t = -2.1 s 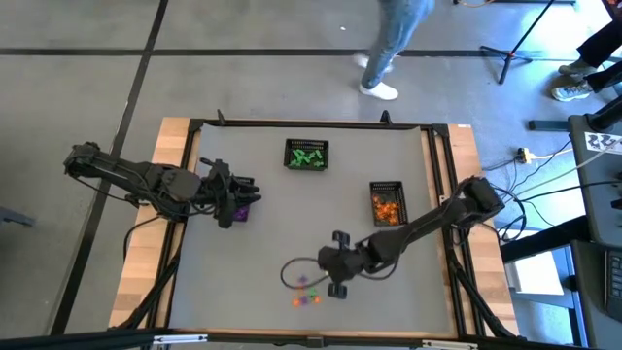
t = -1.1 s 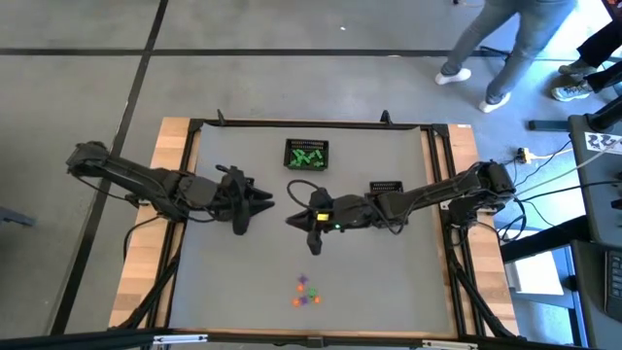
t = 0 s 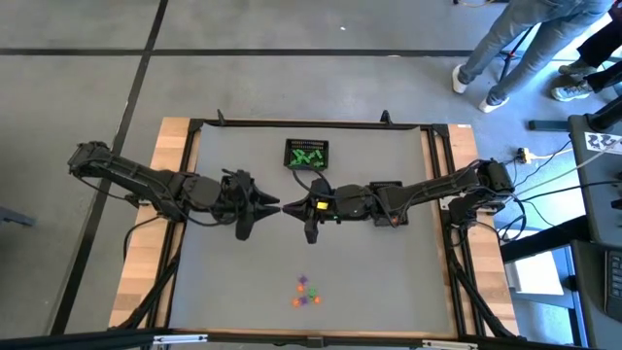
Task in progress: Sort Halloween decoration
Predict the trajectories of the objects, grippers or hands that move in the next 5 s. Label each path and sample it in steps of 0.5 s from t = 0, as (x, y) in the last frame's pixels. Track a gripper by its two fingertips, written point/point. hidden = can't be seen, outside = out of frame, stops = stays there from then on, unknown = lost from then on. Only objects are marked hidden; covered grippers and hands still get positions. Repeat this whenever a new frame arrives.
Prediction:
purple spider decoration: hidden hidden hidden hidden (279, 206) (254, 202) (237, 202) (237, 202) hidden hidden hidden
robot's left gripper: (280, 203)/(280, 210) (280, 204)/(280, 211) (280, 211)/(280, 212) (279, 209)/(279, 209) (278, 210)/(278, 210) (243, 201)/(243, 201) (226, 198)/(229, 201) (257, 198)/(259, 204) (262, 193)/(263, 199) stops
robot's right gripper: (284, 208)/(284, 207) (282, 207)/(283, 206) (282, 207)/(283, 206) (282, 206)/(283, 204) (281, 208)/(284, 198) (284, 200)/(288, 191) (285, 206)/(289, 196) (303, 265)/(303, 253) (305, 286)/(306, 273) (304, 279)/(306, 267) (307, 265)/(308, 261)

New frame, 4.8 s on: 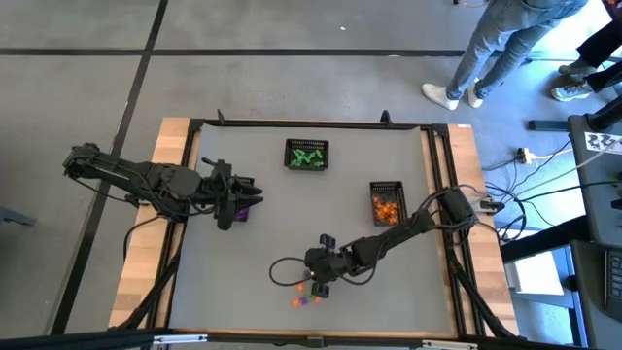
purple spider decoration: (306, 277) hidden (307, 276) (305, 276) (304, 276) (305, 274) (305, 272) (304, 276) (304, 274) (300, 254) (292, 227)
robot's left gripper: (262, 193)/(263, 200) (262, 192)/(263, 199) (262, 196)/(262, 202) (267, 204)/(268, 210) (270, 211)/(270, 217) stops
robot's right gripper: (307, 270)/(308, 262) (304, 261)/(305, 258) (309, 282)/(310, 270) (307, 278)/(308, 269) (306, 276)/(307, 271) (305, 276)/(305, 276) (303, 270)/(303, 270) (304, 281)/(305, 273) (306, 274)/(306, 273) (301, 256)/(301, 256) (295, 229)/(295, 229)

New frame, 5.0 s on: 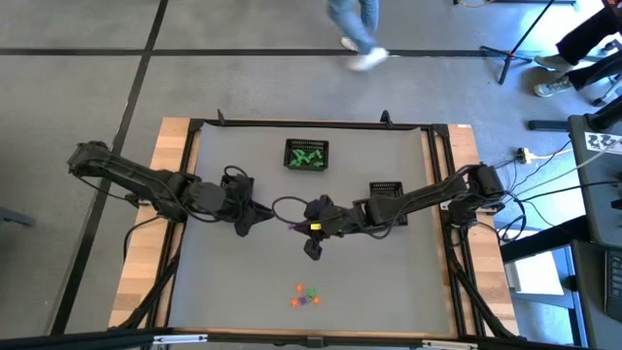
purple spider decoration: (292, 227) (291, 225) (291, 225) hidden hidden (240, 207) stops
robot's left gripper: (271, 213)/(273, 217) (284, 221)/(287, 226) (289, 224)/(293, 229) (291, 226)/(292, 226) (288, 227)/(288, 227) (243, 195)/(243, 195) (231, 194)/(236, 197) (254, 188)/(256, 192) (250, 210)/(250, 214) (252, 218)/(252, 223) (253, 218)/(252, 223)
robot's right gripper: (295, 229)/(295, 229) (293, 226)/(293, 226) (292, 226)/(292, 226) (293, 226)/(293, 226) (293, 232)/(296, 224) (302, 231)/(306, 220) (302, 234)/(306, 223) (308, 261)/(310, 248) (312, 300)/(312, 287) (309, 302)/(309, 289) (312, 290)/(313, 277)

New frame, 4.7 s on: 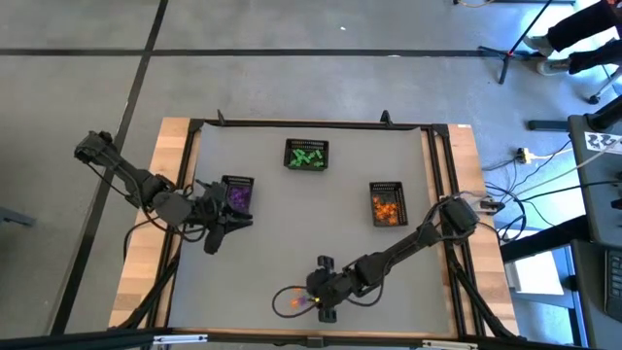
robot's left gripper: (252, 219)/(252, 224) (253, 218)/(253, 222) (253, 216)/(253, 221) (253, 216)/(253, 220) (253, 214)/(253, 218) (253, 212)/(254, 216) (253, 210)/(254, 213) (253, 208)/(254, 211) (255, 208)/(256, 212) (260, 216)/(261, 221) (261, 221)/(262, 225)
robot's right gripper: (308, 300)/(308, 287) (312, 289)/(313, 276) (303, 284)/(305, 271) (301, 279)/(302, 267) (304, 273)/(304, 271) (293, 204)/(294, 201) (309, 146)/(311, 144) (309, 152)/(314, 145) (321, 251)/(321, 242) (327, 309)/(324, 299) (322, 303)/(320, 293)

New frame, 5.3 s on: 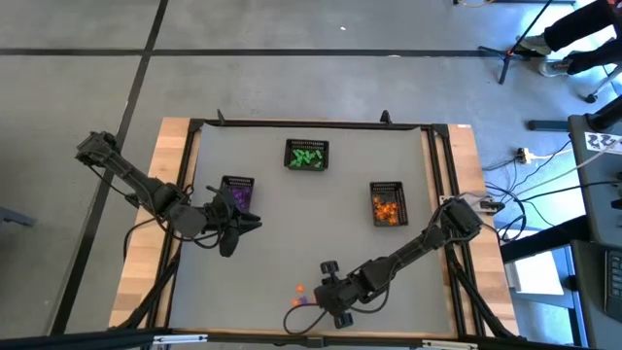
robot's left gripper: (261, 221)/(262, 225) (261, 220)/(262, 225) (261, 217)/(262, 222) (261, 215)/(263, 219) (263, 213)/(264, 217) (265, 218)/(265, 222) (264, 225)/(264, 229) (258, 237)/(259, 242) (259, 238)/(260, 244) (260, 236)/(261, 241) (260, 233)/(261, 238)
robot's right gripper: (321, 302)/(320, 294) (322, 302)/(322, 301) (334, 261)/(334, 261) (388, 209)/(388, 209) (390, 203)/(394, 198) (343, 229)/(344, 217) (318, 285)/(316, 272) (307, 298)/(304, 285) (307, 293)/(305, 281) (305, 291)/(304, 280) (302, 282)/(302, 282)

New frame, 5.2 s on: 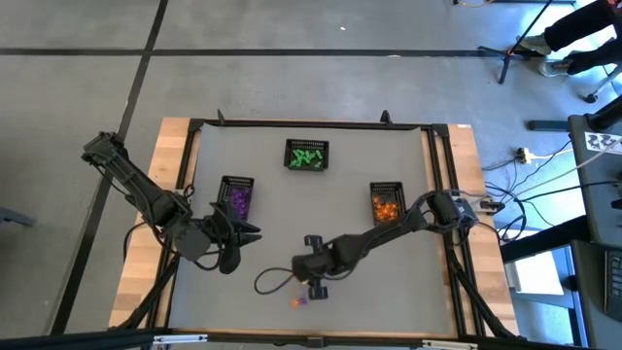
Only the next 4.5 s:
orange pumpkin decoration: hidden (319, 225) (372, 204) (381, 203) hidden hidden hidden hidden hidden hidden
robot's left gripper: (260, 232)/(261, 237) (261, 231)/(261, 237) (262, 226)/(263, 231) (265, 227)/(266, 232) (284, 285)/(283, 291) (287, 305)/(286, 311) (293, 297)/(291, 302) (294, 299)/(291, 304) (295, 300)/(293, 305) (293, 287)/(292, 292)
robot's right gripper: (304, 272)/(304, 272) (318, 217)/(318, 217) (380, 204)/(380, 204) (383, 208)/(388, 202) (367, 207)/(370, 201) stops

